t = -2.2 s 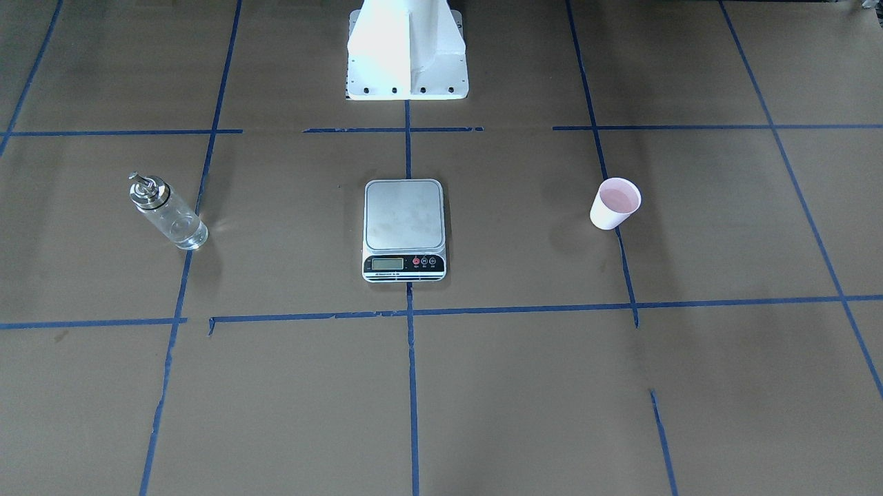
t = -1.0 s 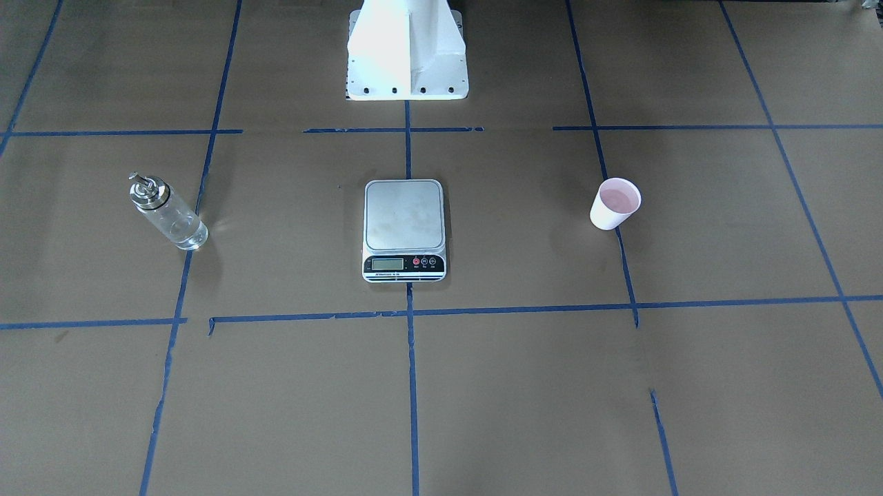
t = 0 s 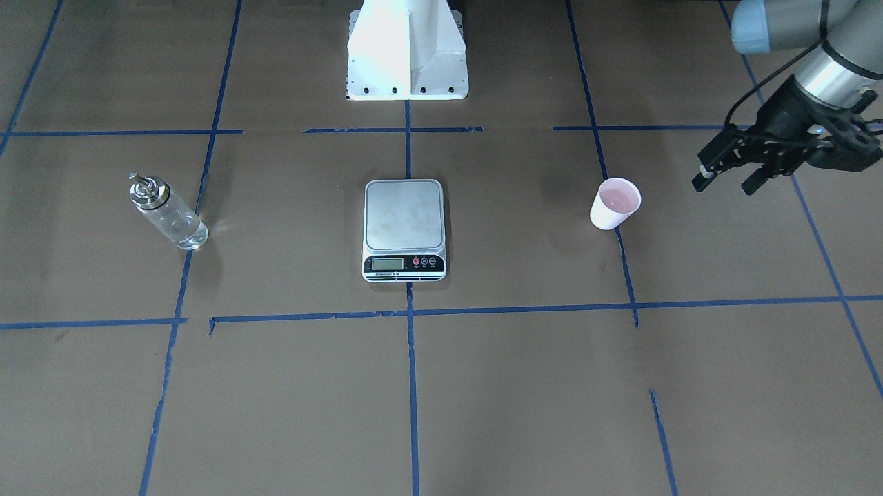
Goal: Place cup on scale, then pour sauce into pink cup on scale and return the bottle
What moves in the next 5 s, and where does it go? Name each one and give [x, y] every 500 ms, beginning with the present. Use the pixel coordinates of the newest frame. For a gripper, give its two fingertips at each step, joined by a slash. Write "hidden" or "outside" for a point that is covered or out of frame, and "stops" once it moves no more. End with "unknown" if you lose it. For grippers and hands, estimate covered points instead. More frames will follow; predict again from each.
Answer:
pink cup: [615, 203] [615, 203] [615, 203] [615, 203] [615, 203] [615, 203] [614, 200] [592, 199] [523, 200] [455, 200] [403, 201]
robot's left gripper: [747, 194]/[699, 190] [698, 186]/[656, 193] [680, 198]/[639, 207] [665, 201]/[623, 209] [658, 199]/[617, 206] [647, 202]/[620, 207] [633, 200]/[631, 201] [618, 183]/[616, 183] [502, 172]/[501, 173] [433, 182]/[432, 183] [421, 192]/[420, 192]

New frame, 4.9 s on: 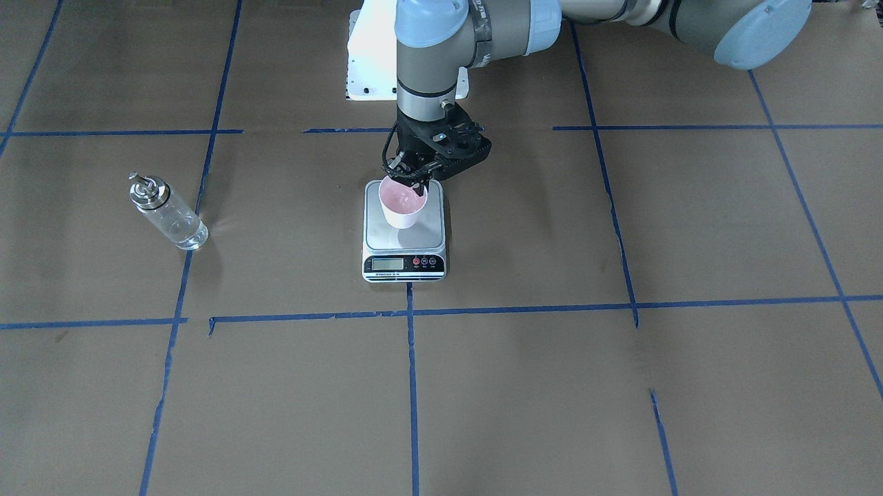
robot's left gripper: [421, 191]/[419, 192] [421, 188]/[419, 189] [421, 185]/[417, 187] [432, 164]/[397, 177] [467, 146]/[414, 159] [550, 152]/[489, 162] [645, 158]/[579, 167] [785, 169]/[708, 174] outside/[837, 179] outside/[855, 195] outside/[858, 201]
robot's right gripper: outside outside outside outside outside [55, 78]/outside [131, 90]/[72, 91] [148, 121]/[88, 122] [174, 164]/[117, 165] [191, 185]/[136, 186] [200, 203]/[145, 202]

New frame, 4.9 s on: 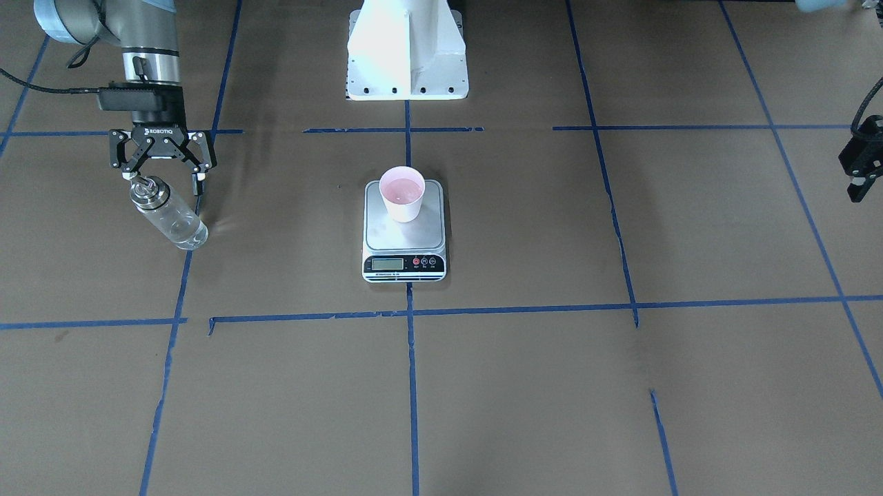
clear glass sauce bottle with metal spout: [170, 214] [170, 214] [170, 214] [170, 210] [175, 195] [205, 187] [232, 185] [254, 192] [277, 200] [289, 206] [294, 204]
robot's left gripper: outside/[857, 200] outside/[860, 205] outside/[860, 208] outside/[862, 210] outside/[866, 209] outside outside outside stops
robot's right gripper: [200, 200]/[144, 200] [204, 213]/[149, 211] [207, 219]/[153, 217] [194, 226]/[154, 224] [199, 208]/[156, 209] [223, 200]/[176, 204] [271, 200]/[227, 204] [291, 214]/[258, 213] [296, 216]/[275, 210] [291, 222]/[282, 210] [289, 220]/[291, 206]

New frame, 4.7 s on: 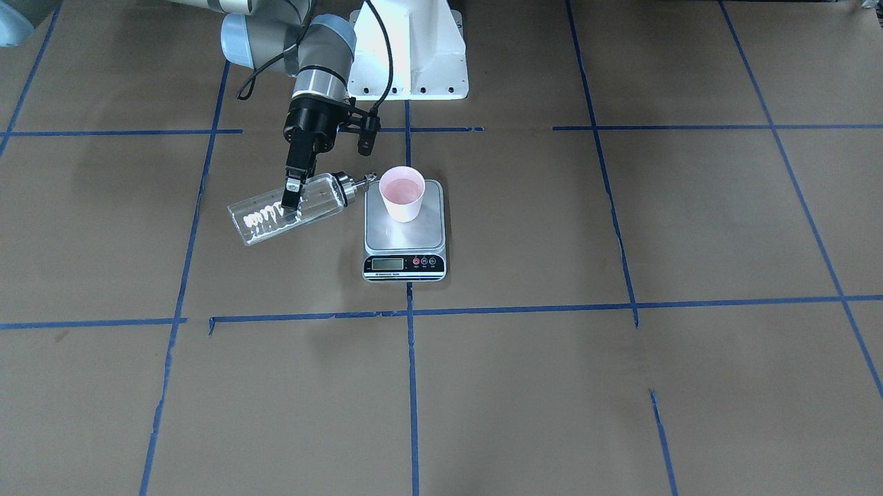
clear glass sauce bottle with metal spout: [292, 208] [295, 201] [298, 195] [301, 190] [304, 185] [304, 191] [307, 189] [313, 176] [278, 184] [231, 199] [194, 208]
robot's right gripper: [291, 223]/[289, 209] [289, 217]/[294, 201] [287, 208]/[298, 188] [292, 202]/[305, 182] [299, 202]/[305, 182] [301, 211]/[298, 193] [311, 206]/[300, 190] [327, 191]/[297, 182] [311, 189]/[268, 187] [247, 221]/[198, 220] [212, 234]/[164, 231]

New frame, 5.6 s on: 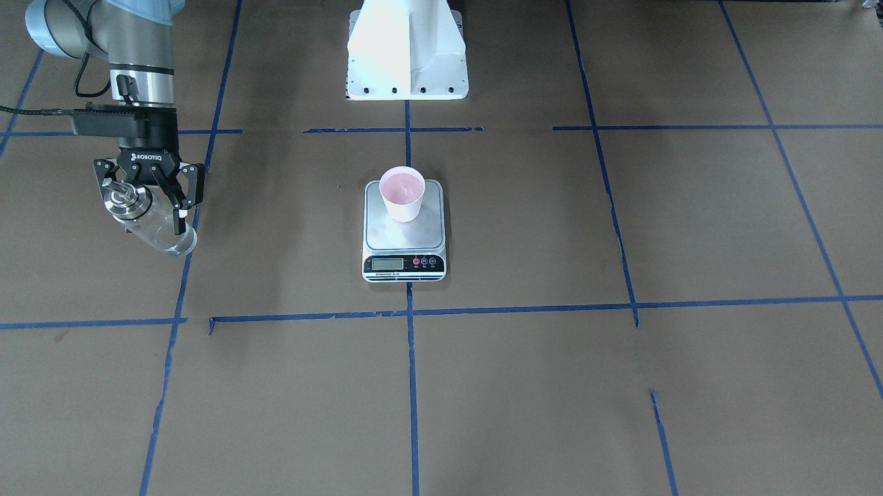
clear glass sauce bottle with metal spout: [150, 219] [157, 222] [164, 224] [168, 225] stops
robot's right gripper: [179, 233]/[136, 231] [188, 234]/[148, 232] [190, 238]/[152, 236] [193, 239]/[156, 237] [195, 238]/[158, 237] [195, 239]/[158, 237] [200, 237]/[153, 234] [207, 223]/[155, 222] [195, 192]/[142, 186] [202, 146]/[149, 137] [196, 109]/[132, 94]

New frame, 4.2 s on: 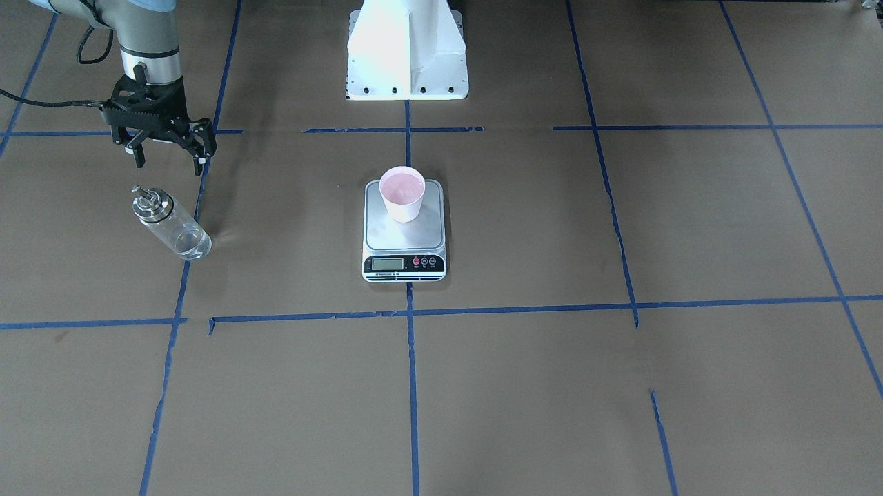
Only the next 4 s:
robot's right gripper: [198, 174]/[145, 168] [205, 132]/[148, 120] [170, 106]/[100, 93] [47, 141]/outside outside outside outside outside outside

